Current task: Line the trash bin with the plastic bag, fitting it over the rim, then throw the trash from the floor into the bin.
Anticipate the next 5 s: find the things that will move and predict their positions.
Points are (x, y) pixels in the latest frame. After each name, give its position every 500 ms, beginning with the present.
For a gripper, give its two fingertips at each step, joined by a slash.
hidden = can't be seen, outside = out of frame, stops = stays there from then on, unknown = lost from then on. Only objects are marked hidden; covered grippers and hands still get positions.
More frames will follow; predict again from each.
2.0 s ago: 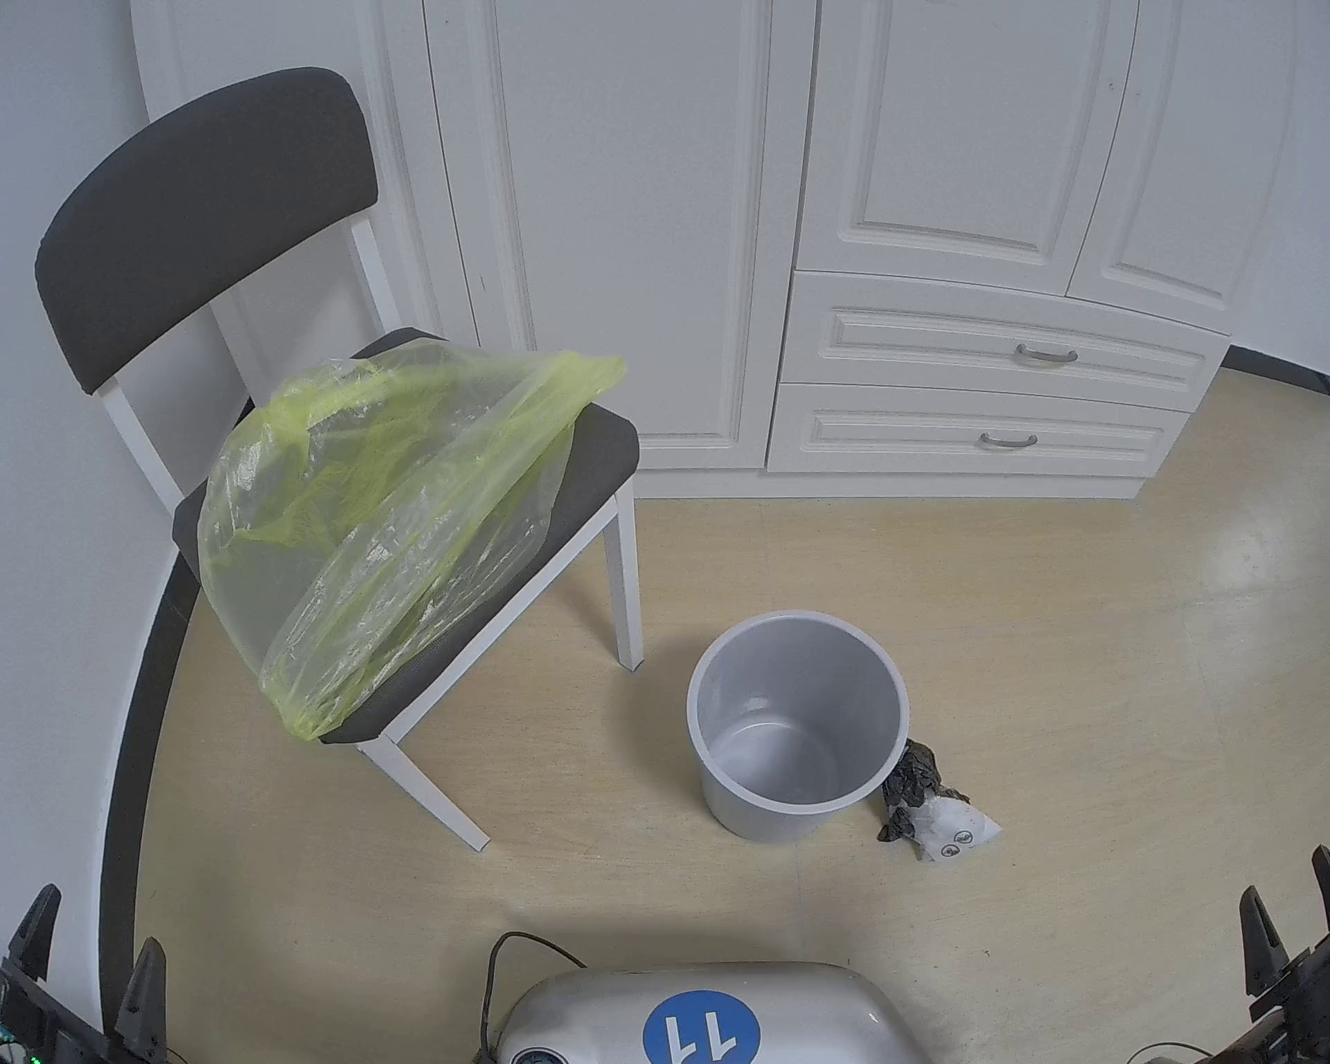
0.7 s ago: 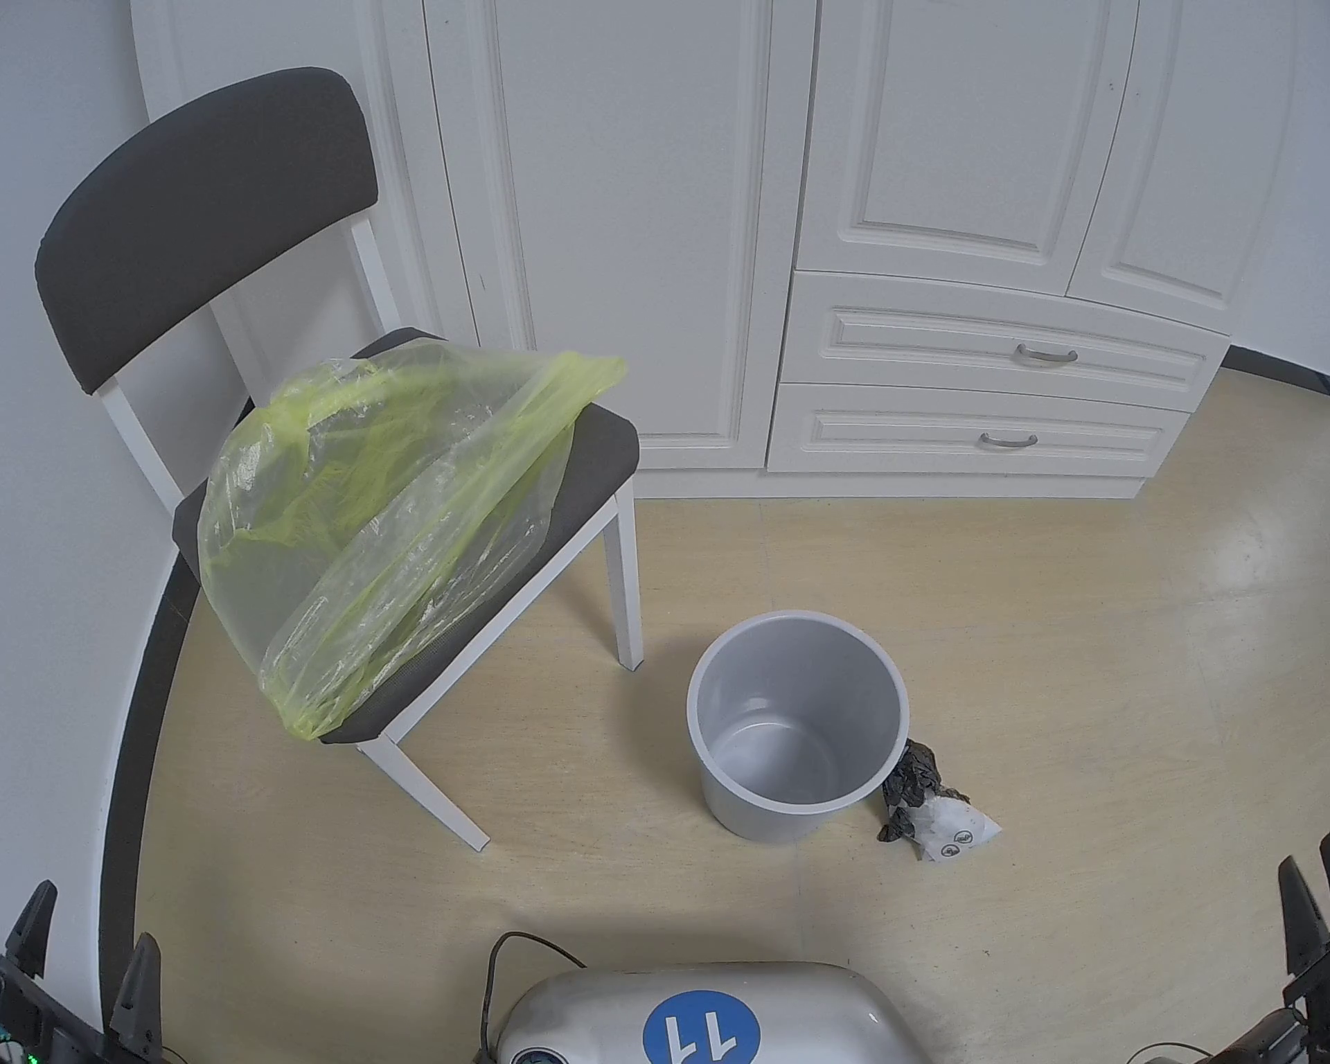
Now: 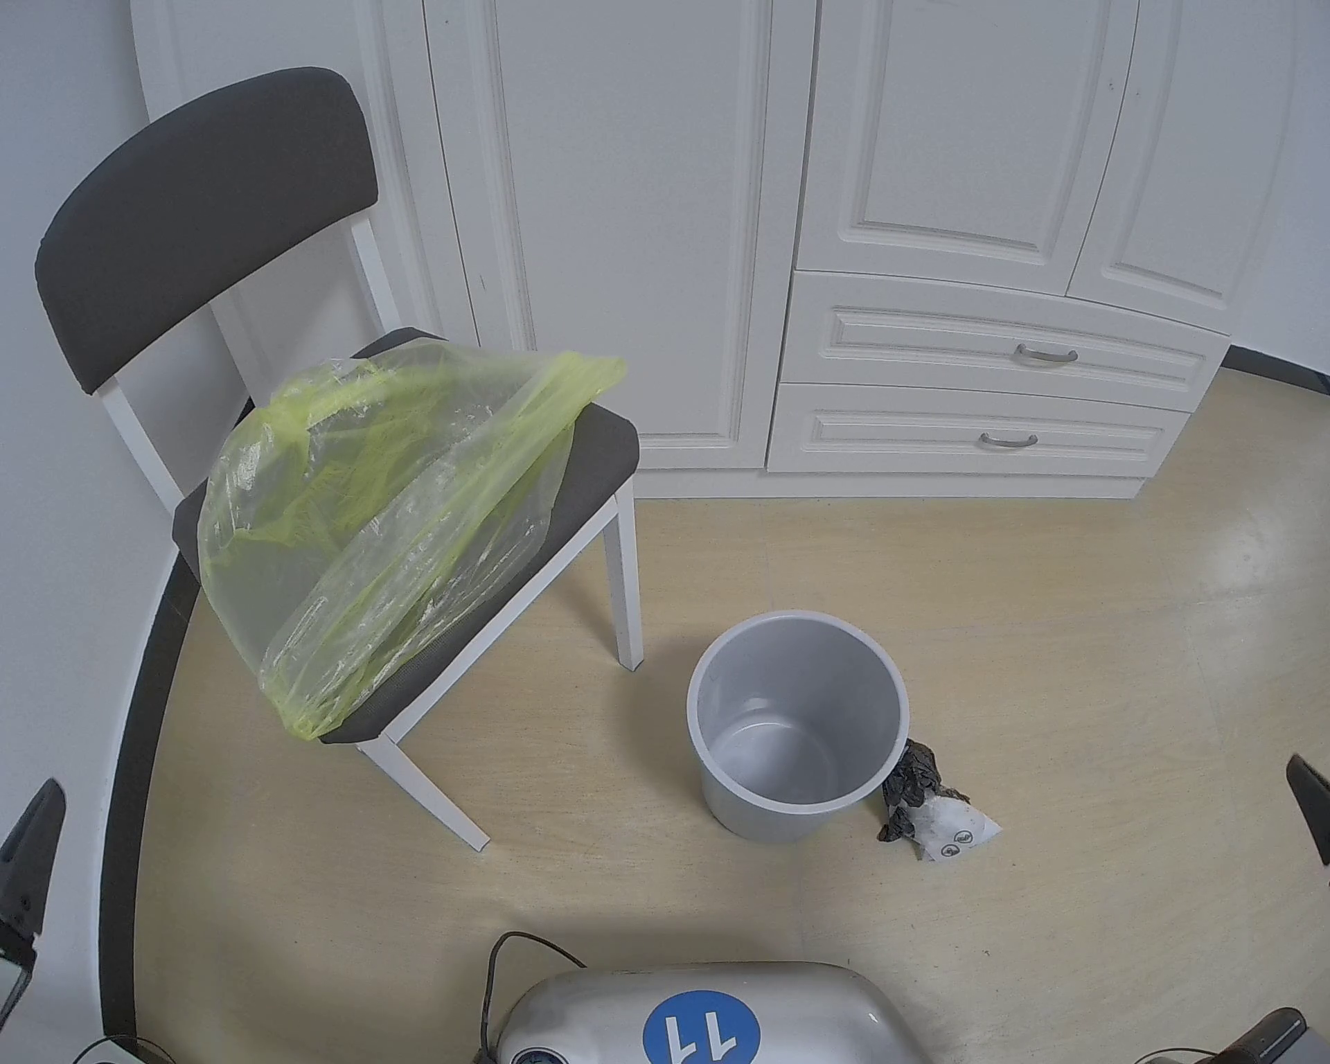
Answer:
robot's left gripper: outside/(58, 791) (88, 641)/(195, 669) (169, 604)/(294, 650) (203, 632)/(321, 702) (219, 632)/(331, 701) (219, 649)/(330, 721) (213, 674)/(323, 757) (214, 642)/(321, 715) (171, 625)/(277, 695) (141, 631)/(248, 693) (159, 628)/(267, 693)
robot's right gripper: (1293, 763)/outside (1245, 621)/(1307, 632) (1213, 563)/(1284, 590) (1160, 591)/(1243, 613) (1157, 597)/(1241, 616) (1164, 592)/(1246, 613) stops

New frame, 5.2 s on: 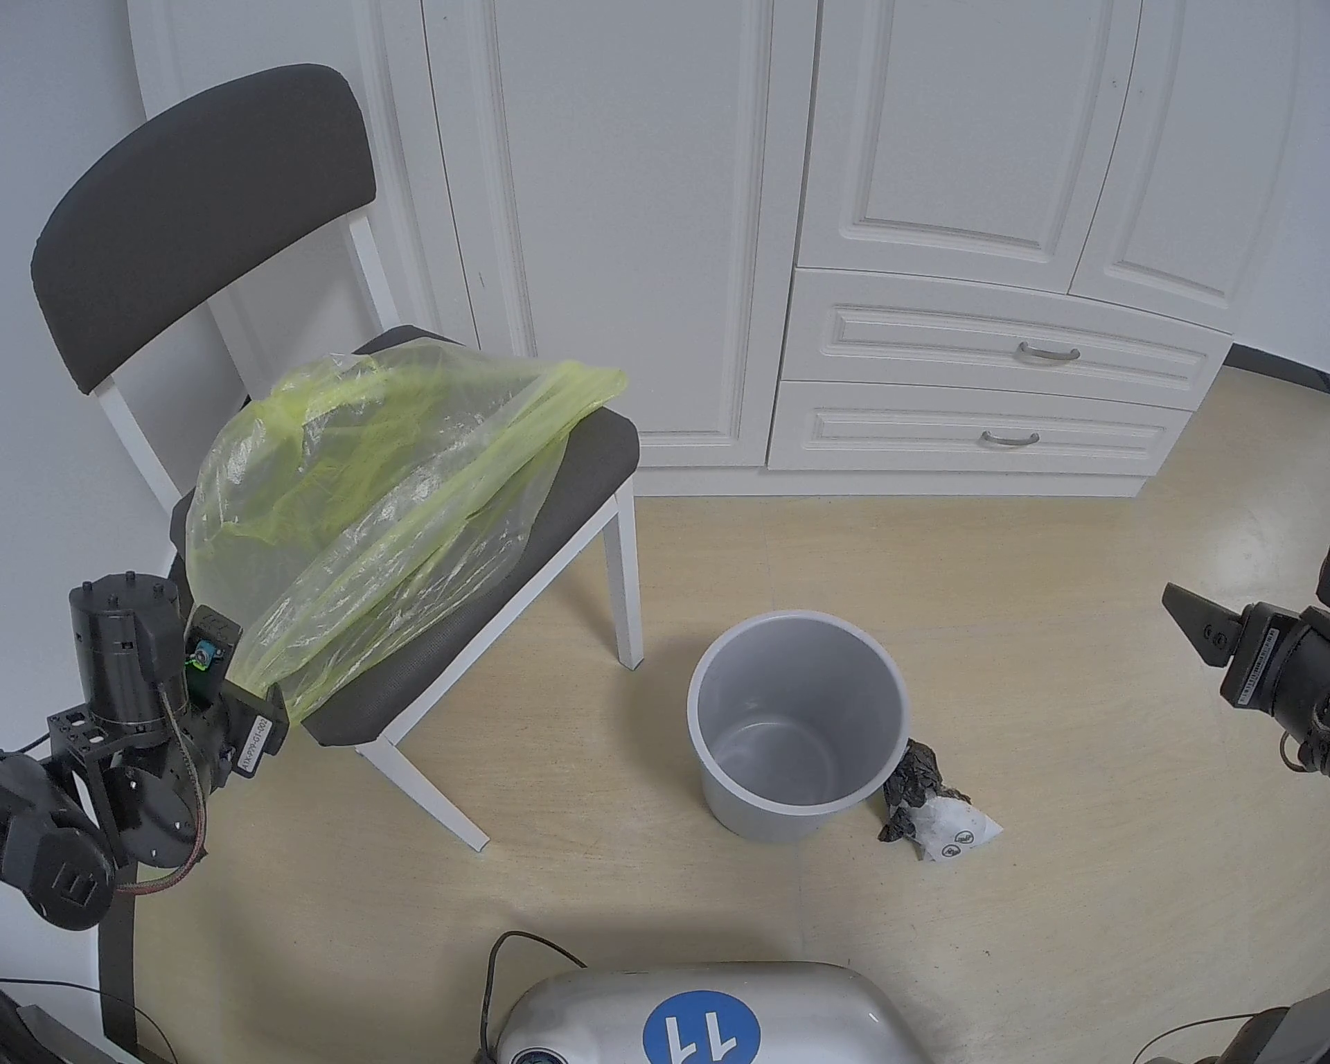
yellow plastic bag: (374, 505) (374, 503) (374, 501) (374, 501) (382, 497) (393, 491) (428, 492) (485, 519) (524, 567) (551, 597) (611, 662)
robot's left gripper: (165, 627)/(271, 691) (164, 607)/(270, 667) (171, 619)/(272, 680) (176, 630)/(273, 690) (219, 638)/(224, 641) (266, 581)/(272, 585) (366, 519)/(373, 523) (419, 488)/(428, 492) (468, 536)/(477, 541) (494, 525)/(505, 530) (550, 588)/(561, 597)
robot's right gripper: (1171, 591)/(1253, 612) (1174, 589)/(1254, 610) (1174, 587)/(1253, 608) (1172, 591)/(1251, 611) (1172, 591)/(1252, 611) (1165, 623)/(1245, 625) (1168, 643)/(1247, 636) (1182, 607)/(1255, 595) (1152, 454)/(1220, 465) (980, 537)/(1085, 534) (952, 574)/(1052, 571)

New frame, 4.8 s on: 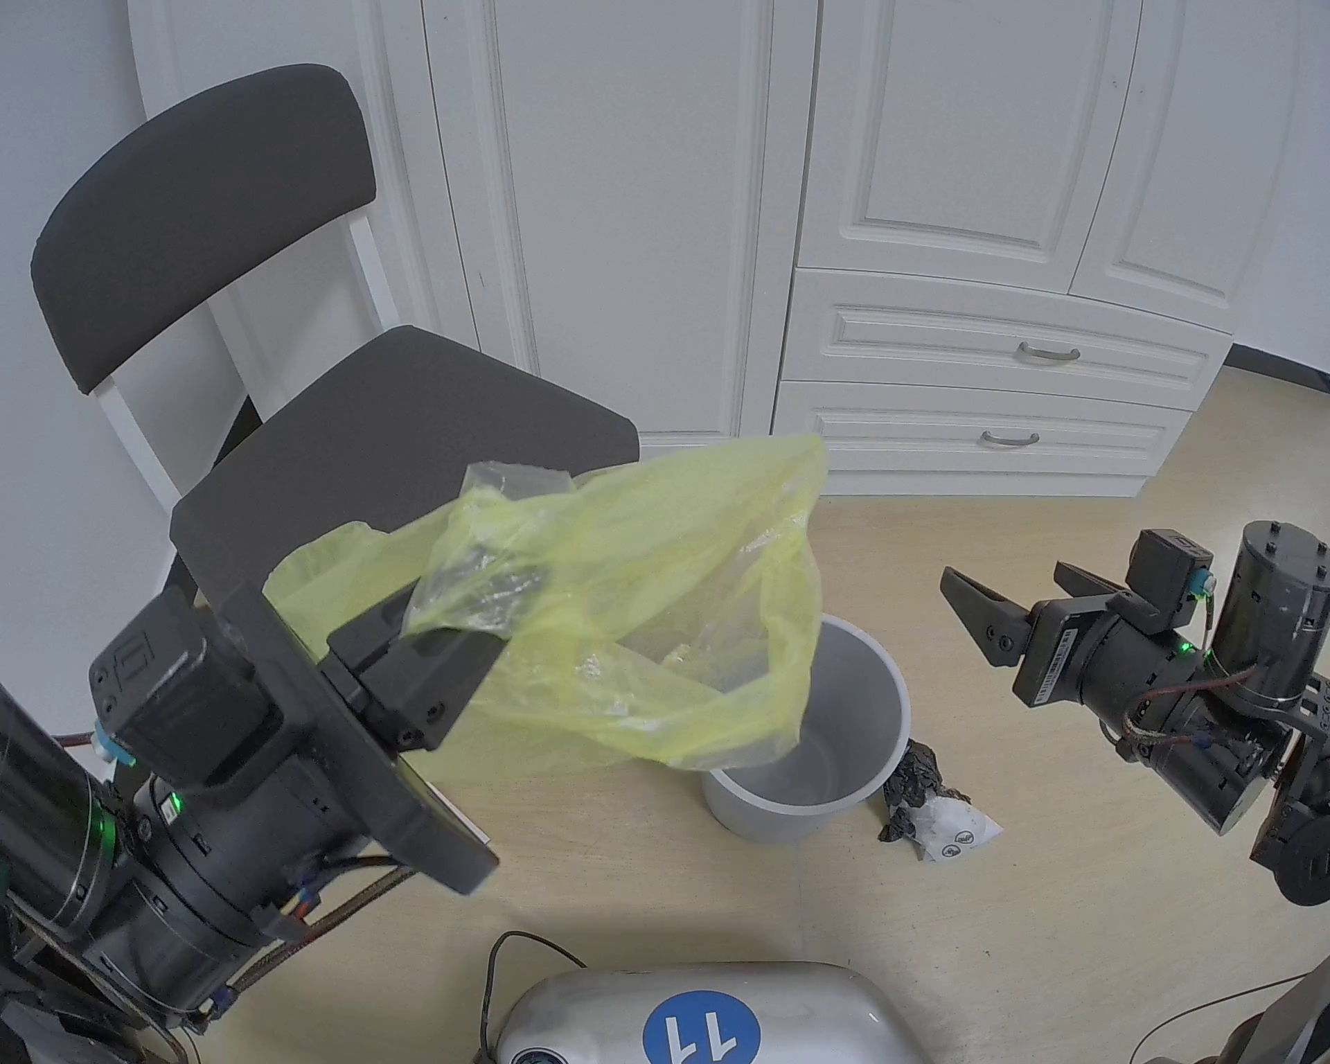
yellow plastic bag: (582, 619) (655, 727) (669, 809) (653, 830) (630, 837) (634, 874) (632, 903) (624, 926) (635, 922) (694, 890) (786, 835)
robot's left gripper: (534, 552)/(545, 559) (575, 646)/(586, 658) (567, 692)/(578, 706) (542, 642)/(552, 655) (508, 727)/(517, 747) (480, 798)/(487, 820) (447, 840)/(453, 867) (441, 873)/(446, 903) (437, 870)/(442, 900) (484, 820)/(489, 842) (602, 774)/(609, 787)
robot's right gripper: (950, 575)/(1057, 570) (961, 600)/(1053, 596) (964, 690)/(1044, 674) (988, 822)/(1051, 753) (966, 802)/(1030, 748) (961, 742)/(1025, 708) (956, 756)/(1021, 721) (942, 788)/(1007, 745) (930, 823)/(991, 774) (976, 775)/(979, 772) (1023, 734)/(1026, 731)

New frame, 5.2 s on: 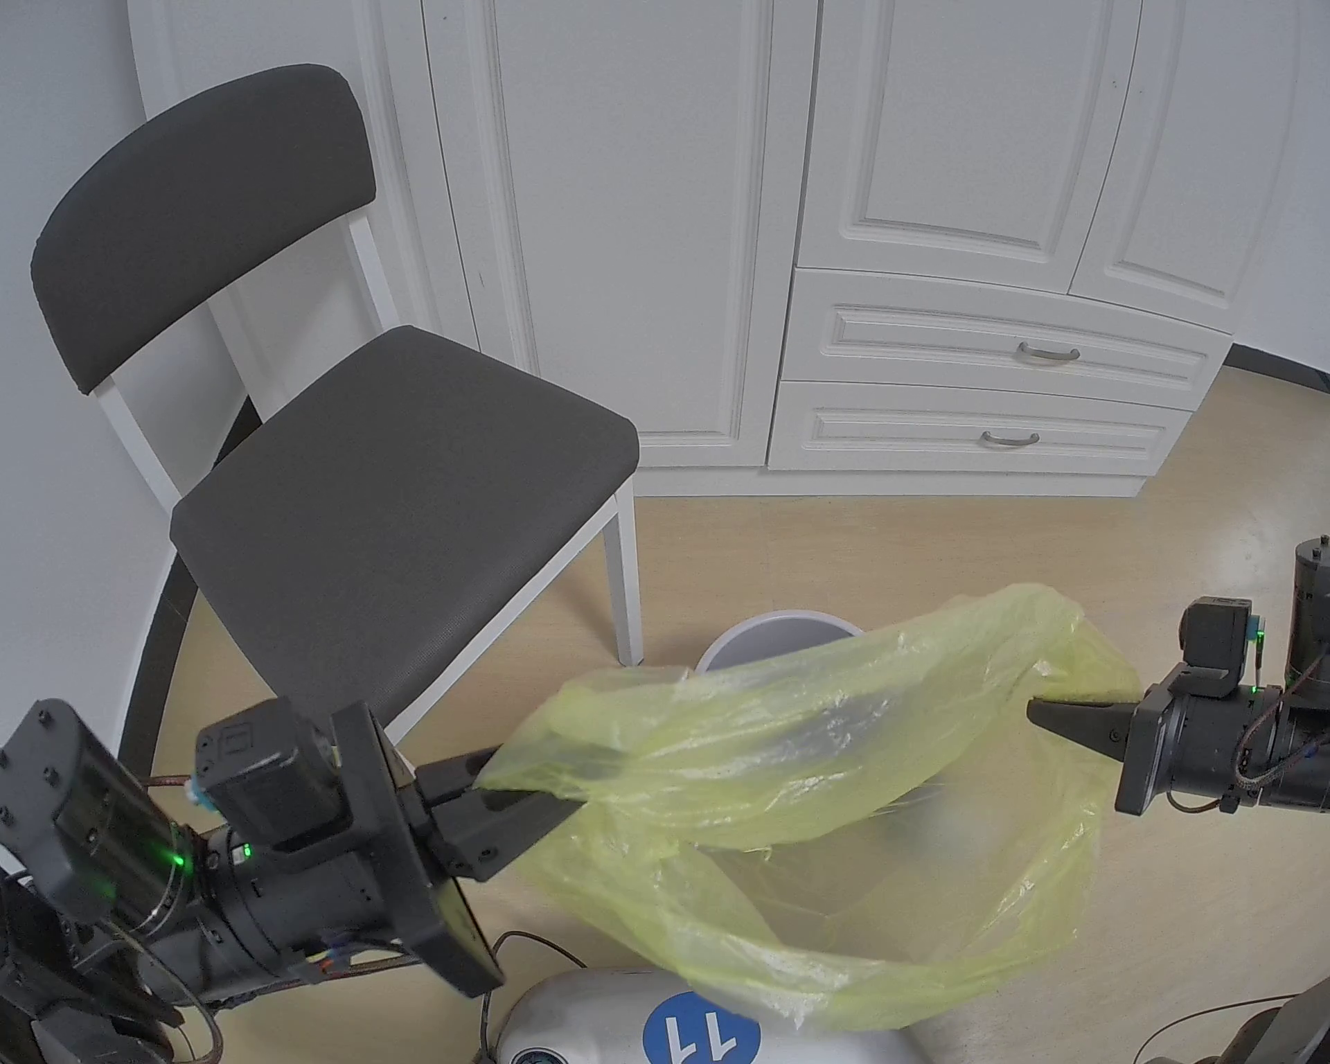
yellow plastic bag: (831, 806) (877, 707) (883, 675) (862, 661) (853, 683) (844, 704) (836, 722) (829, 739) (822, 755) (844, 782) (865, 814)
robot's left gripper: (613, 744)/(620, 753) (616, 669)/(623, 674) (569, 653)/(577, 656) (557, 572)/(566, 574) (545, 644)/(554, 646) (531, 642)/(539, 644) (521, 664)/(528, 666) (513, 712)/(520, 715) (515, 692)/(521, 696) (586, 710)/(592, 716) (687, 790)/(693, 798)
robot's right gripper: (1033, 712)/(1036, 710) (1070, 644)/(1074, 643) (1084, 629)/(1089, 627) (1090, 628)/(1095, 626) (1114, 628)/(1119, 626) (1109, 664)/(1114, 661) (1123, 680)/(1128, 676) (1150, 697)/(1154, 693) (1146, 702)/(1150, 698) (1128, 719)/(1132, 714) (1091, 716)/(1095, 711)

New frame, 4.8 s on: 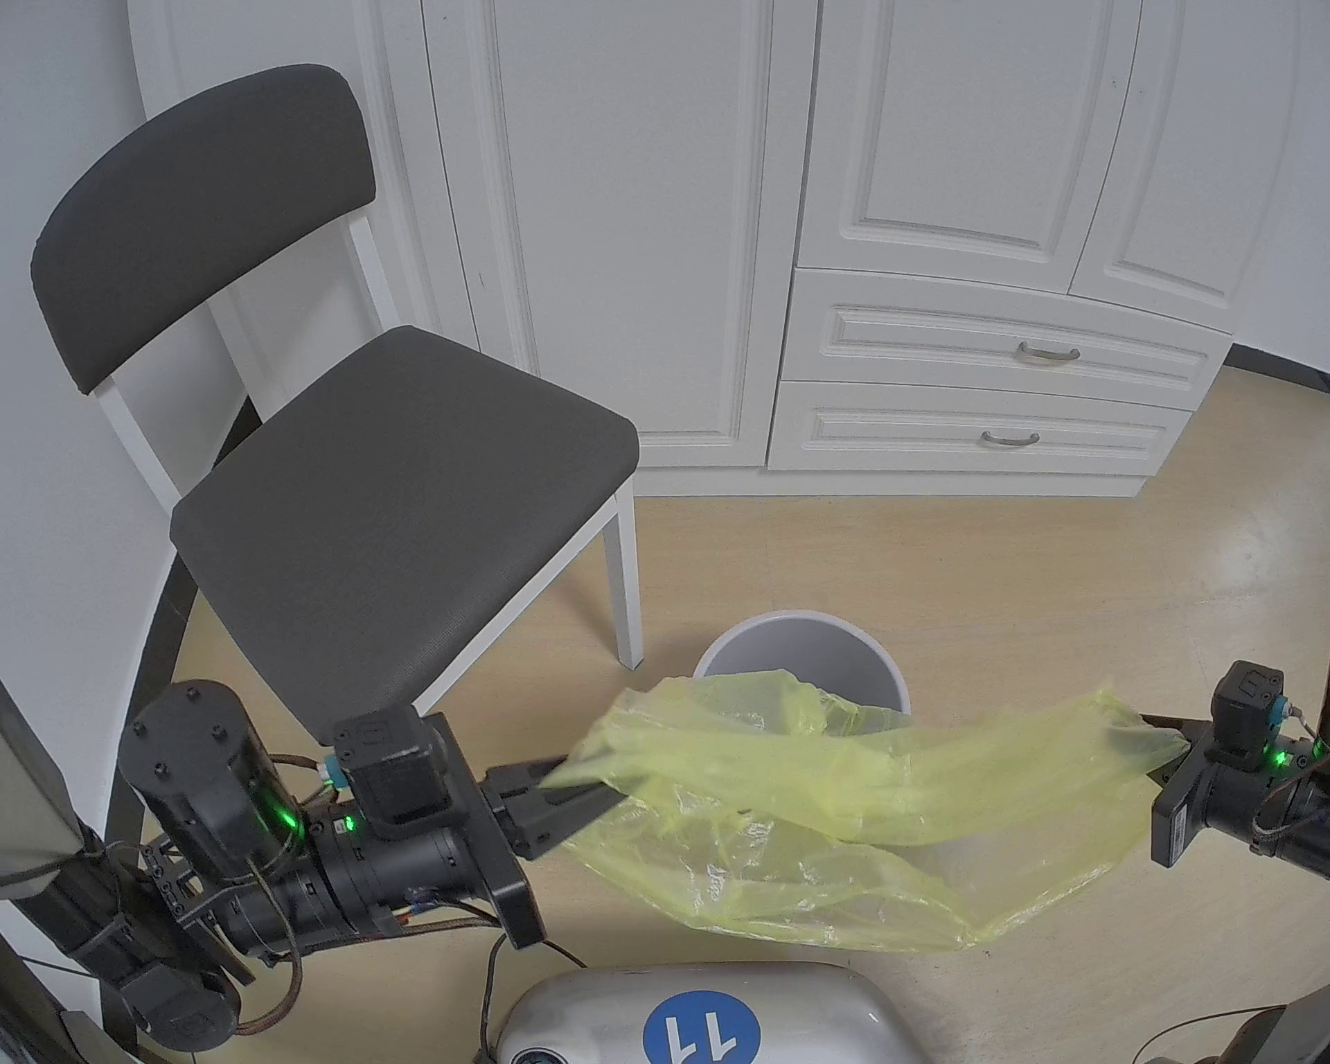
yellow plastic bag: (856, 810) (877, 819) (865, 772) (858, 742) (864, 733) (871, 723) (871, 718) (874, 729) (863, 744) (840, 746) (803, 734)
robot's left gripper: (636, 764)/(641, 771) (746, 748)/(752, 754) (769, 604)/(776, 605) (747, 595)/(754, 596) (750, 602)/(757, 602) (740, 596)/(747, 596) (720, 583)/(726, 583) (747, 592)/(754, 592) (750, 610)/(756, 610) (746, 606)/(752, 606) (719, 592)/(725, 591)
robot's right gripper: (1113, 731)/(1118, 725) (1028, 725)/(1033, 720) (962, 709)/(968, 705) (966, 694)/(971, 691) (993, 662)/(998, 660) (1009, 636)/(1014, 634) (1016, 635)/(1021, 633) (997, 651)/(1002, 649) (982, 666)/(987, 664) (936, 669)/(941, 669) (868, 660)/(872, 660)

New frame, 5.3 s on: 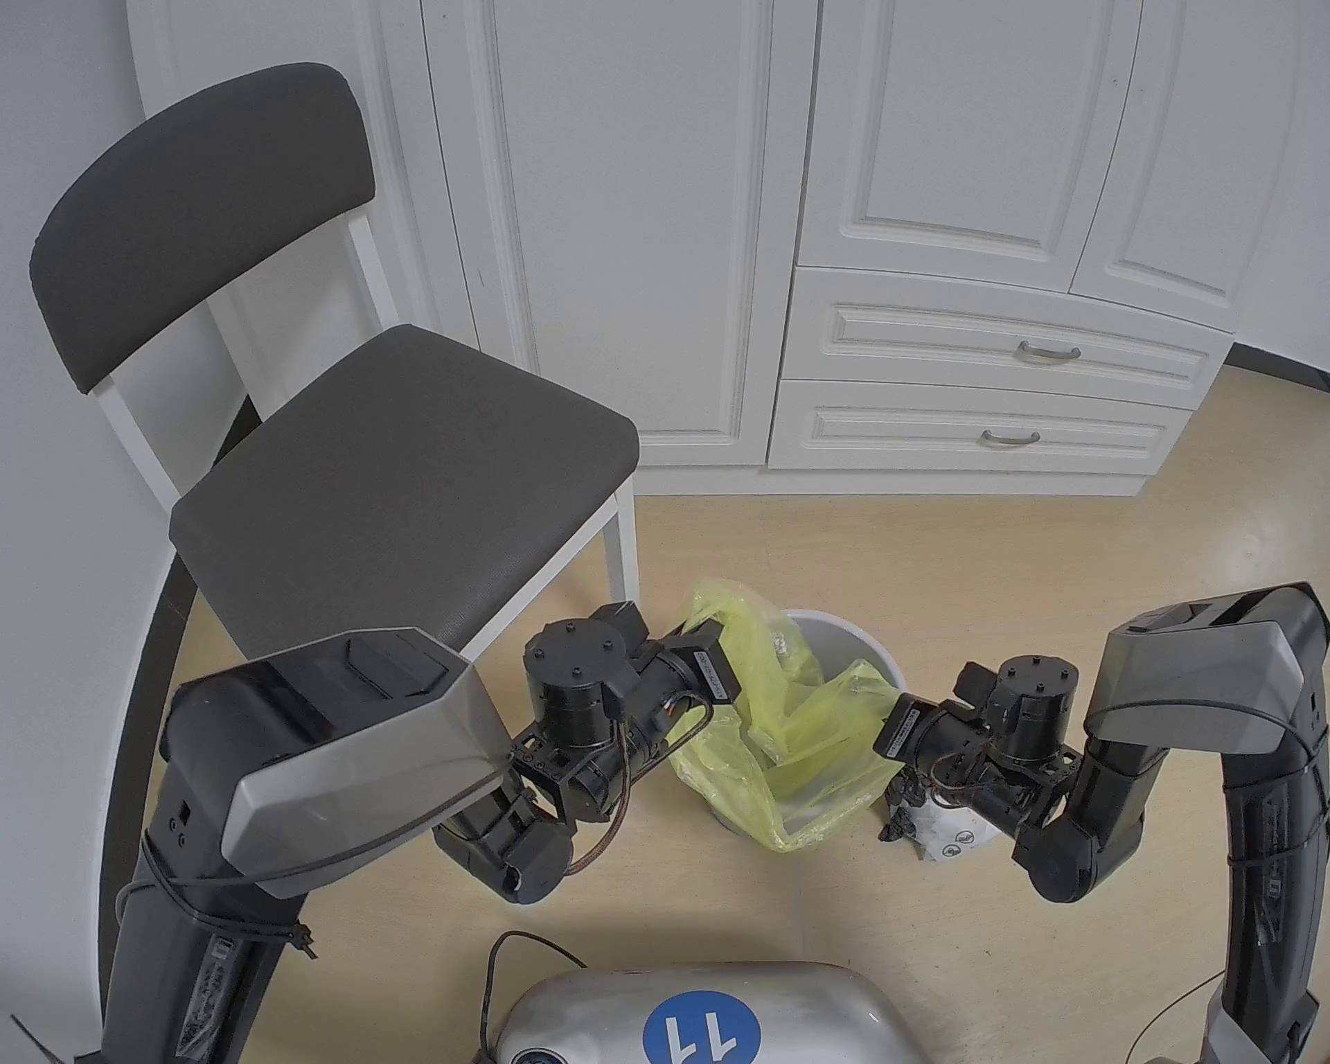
yellow plastic bag: (781, 727) (799, 728) (799, 729) (793, 735) (795, 739) (797, 743) (794, 747) (791, 751) stops
robot's left gripper: (714, 616)/(719, 616) (763, 632)/(768, 631) (759, 627)/(764, 627) (720, 619)/(724, 618) (691, 616)/(696, 615) (651, 655)/(656, 655) (628, 688)/(633, 688) (642, 695)/(647, 696) (661, 715)/(666, 716) stops
robot's right gripper: (868, 694)/(871, 695) (903, 687)/(906, 688) (892, 696)/(895, 697) (895, 700)/(899, 701) (952, 691)/(956, 691) (982, 739)/(986, 738) (980, 786)/(984, 784) (968, 801)/(972, 799) (960, 808)/(964, 806) (947, 817)/(975, 804) (943, 811)/(1018, 773)

